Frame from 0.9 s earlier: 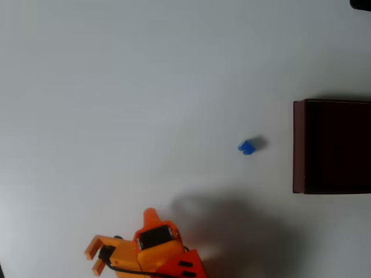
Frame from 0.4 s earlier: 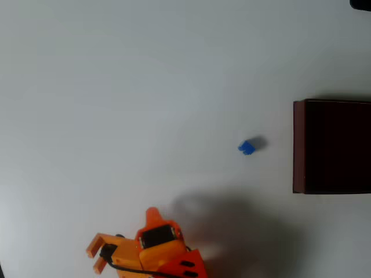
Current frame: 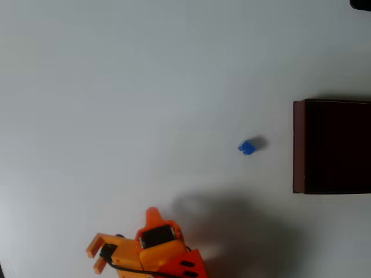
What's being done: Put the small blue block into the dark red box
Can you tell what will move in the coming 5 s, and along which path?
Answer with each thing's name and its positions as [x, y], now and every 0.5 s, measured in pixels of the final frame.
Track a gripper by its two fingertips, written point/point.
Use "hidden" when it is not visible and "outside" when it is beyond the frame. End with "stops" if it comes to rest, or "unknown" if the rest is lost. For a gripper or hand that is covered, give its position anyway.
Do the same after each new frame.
gripper: [155, 215]/[155, 215] [154, 214]/[154, 214] [168, 206]/[168, 192] [200, 180]/[203, 154] [225, 167]/[232, 139] [240, 156]/[253, 128] [236, 157]/[255, 132] [230, 157]/[246, 132] [232, 158]/[247, 135] [237, 160]/[252, 139] [238, 160]/[240, 157]

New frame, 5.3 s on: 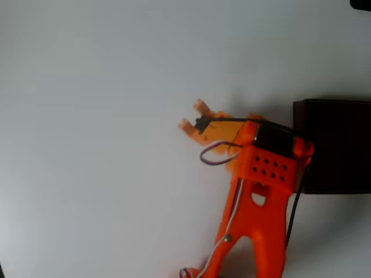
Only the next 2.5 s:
gripper: [239, 158]/[241, 154] [316, 172]/[319, 169] [328, 165]/[343, 153] [302, 168]/[321, 149] [194, 186]/[194, 186] [149, 215]/[149, 215]

